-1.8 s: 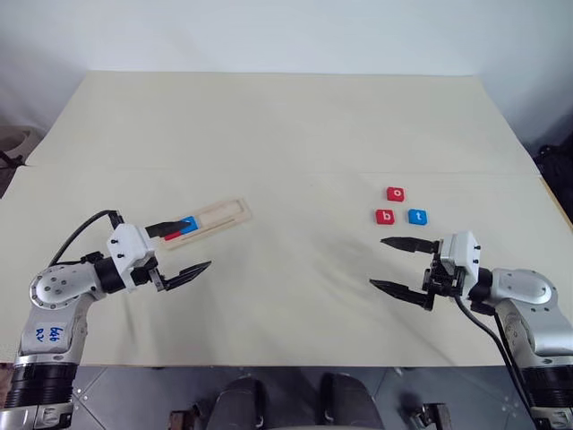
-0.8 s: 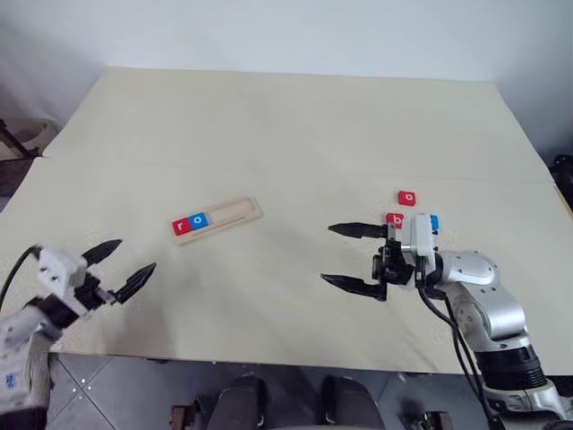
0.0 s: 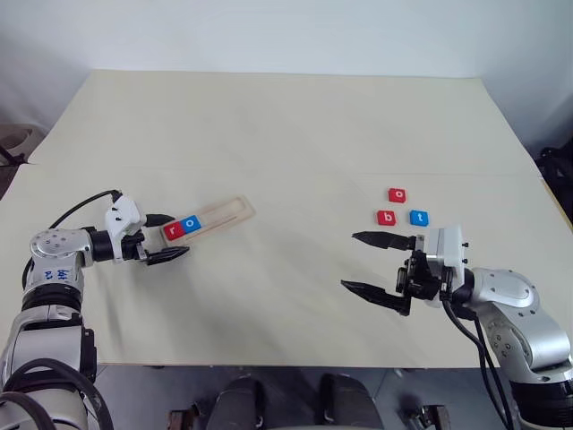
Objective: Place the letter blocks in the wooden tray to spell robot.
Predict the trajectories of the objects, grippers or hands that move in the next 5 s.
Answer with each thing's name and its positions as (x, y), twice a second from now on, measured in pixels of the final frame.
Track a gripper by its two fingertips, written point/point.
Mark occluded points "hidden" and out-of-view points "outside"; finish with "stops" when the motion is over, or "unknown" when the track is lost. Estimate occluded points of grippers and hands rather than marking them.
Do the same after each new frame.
wooden tray: (208, 221) (259, 237) (310, 253) (319, 253) (317, 251) (318, 251) (317, 250) (316, 250) (312, 250) stops
red letter r block: (174, 230) (224, 239) (275, 247) (284, 246) (283, 242) (284, 241) (283, 241) (283, 241) (278, 242) stops
blue letter o block: (191, 224) (244, 236) (298, 248) (307, 248) (306, 245) (307, 245) (305, 245) (305, 245) (300, 245) stops
red letter b block: (386, 218) (388, 219) (391, 219) (394, 220) (393, 220) (393, 220) (392, 219) (391, 219) (386, 218) (383, 219) (392, 245)
left gripper: (176, 218)/(190, 247) (228, 226)/(234, 257) (280, 234)/(279, 267) (289, 232)/(288, 266) (272, 215)/(273, 253) (235, 228)/(239, 269) (235, 228)/(245, 270) (233, 224)/(246, 265) (236, 225)/(249, 266) (235, 224)/(248, 265) (241, 225)/(252, 266)
right gripper: (352, 235)/(340, 280) (385, 253)/(370, 295) (418, 271)/(399, 310) (425, 277)/(403, 314) (460, 276)/(429, 305) (463, 249)/(428, 277) (436, 208)/(402, 222) (427, 205)/(391, 218) (406, 207)/(374, 214) (395, 218)/(369, 221) (403, 243)/(381, 245)

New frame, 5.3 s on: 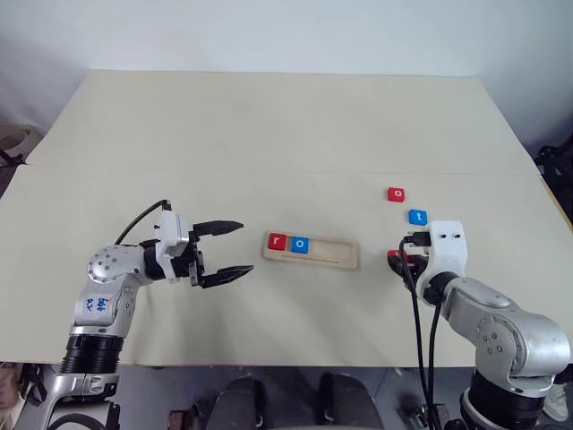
red letter b block: (397, 258) (398, 261) (398, 260) (391, 257) (351, 245) (326, 246) (325, 247) (324, 247) (314, 246) stops
left gripper: (244, 226)/(254, 267) (244, 226)/(253, 267) (246, 232)/(253, 278) (251, 235)/(257, 283) (251, 234)/(258, 280) (252, 233)/(260, 279) (252, 233)/(261, 279) (252, 233)/(261, 277) (251, 230)/(261, 275) (250, 230)/(260, 274) (248, 228)/(258, 270)
right gripper: (408, 257)/(388, 258) (435, 235)/(404, 254) (399, 242)/(395, 277) (387, 246)/(387, 268) (350, 236)/(349, 255) (332, 234)/(329, 256) (341, 230)/(338, 257) (333, 249)/(333, 253) (323, 244)/(323, 248) (349, 240)/(345, 250) (414, 235)/(398, 256)

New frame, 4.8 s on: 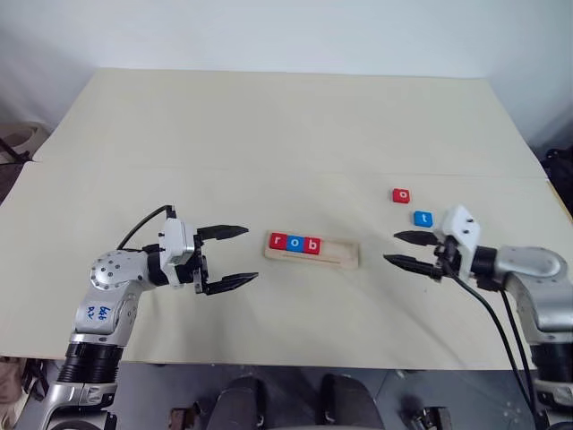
red letter o block: (401, 195) (399, 195) (397, 195) (400, 195) (400, 195) (398, 195) (395, 194) (393, 193) (395, 215) (397, 237) (400, 255)
left gripper: (249, 230)/(259, 273) (247, 225)/(257, 266) (246, 220)/(256, 261) (248, 221)/(259, 262) (247, 223)/(260, 263) (247, 222)/(260, 263) (248, 221)/(261, 262) (248, 220)/(261, 262) (250, 222)/(262, 264) (252, 224)/(263, 267) (257, 228)/(266, 271)
right gripper: (393, 235)/(383, 255) (446, 237)/(420, 256) (484, 219)/(445, 236) (458, 195)/(422, 204) (456, 191)/(420, 201) (438, 191)/(408, 198) (420, 191)/(396, 196) (406, 192)/(386, 194) (404, 209)/(387, 223) (402, 226)/(388, 251) (401, 234)/(392, 268)

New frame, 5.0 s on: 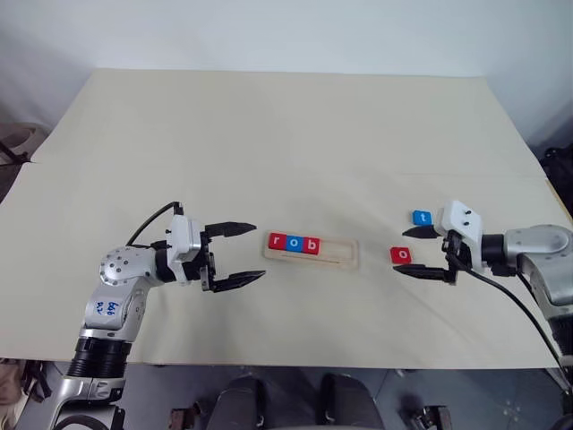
red letter o block: (400, 255) (386, 250) (357, 243) (340, 246) (329, 248) (329, 248) (329, 248) stops
left gripper: (257, 228)/(266, 271) (261, 234)/(268, 281) (262, 236)/(267, 284) (259, 236)/(266, 282) (257, 235)/(265, 280) (257, 233)/(265, 278) (257, 231)/(266, 276) (257, 230)/(266, 276) (257, 229)/(266, 274) (259, 225)/(268, 270) (263, 220)/(271, 264)
right gripper: (401, 234)/(392, 268) (386, 237)/(382, 261) (357, 234)/(356, 255) (339, 233)/(338, 260) (330, 231)/(328, 262) (331, 236)/(330, 255) (333, 242)/(333, 248) (339, 244)/(339, 247) (336, 244)/(336, 248) (384, 248)/(372, 255) (456, 253)/(424, 267)

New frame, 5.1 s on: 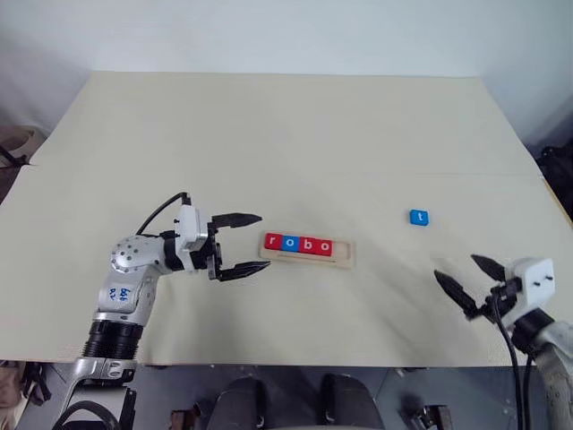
blue letter t block: (419, 218) (420, 217) (421, 216) (406, 242) (394, 252) (394, 254) (383, 253) (365, 251) (347, 249) stops
left gripper: (263, 219)/(271, 262) (260, 220)/(269, 264) (257, 221)/(267, 265) (258, 223)/(268, 267) (259, 222)/(269, 266) (257, 224)/(266, 267) (257, 225)/(268, 270) (256, 226)/(267, 270) (256, 227)/(267, 270) (241, 229)/(253, 271) (220, 231)/(235, 272)
right gripper: (471, 254)/(434, 270) (454, 236)/(424, 245) (437, 218)/(414, 221) (418, 241)/(397, 243) (422, 241)/(394, 254) (401, 231)/(390, 262) (381, 234)/(377, 264) (364, 233)/(361, 263) (346, 233)/(344, 262) (362, 233)/(358, 270) (388, 238)/(380, 279)

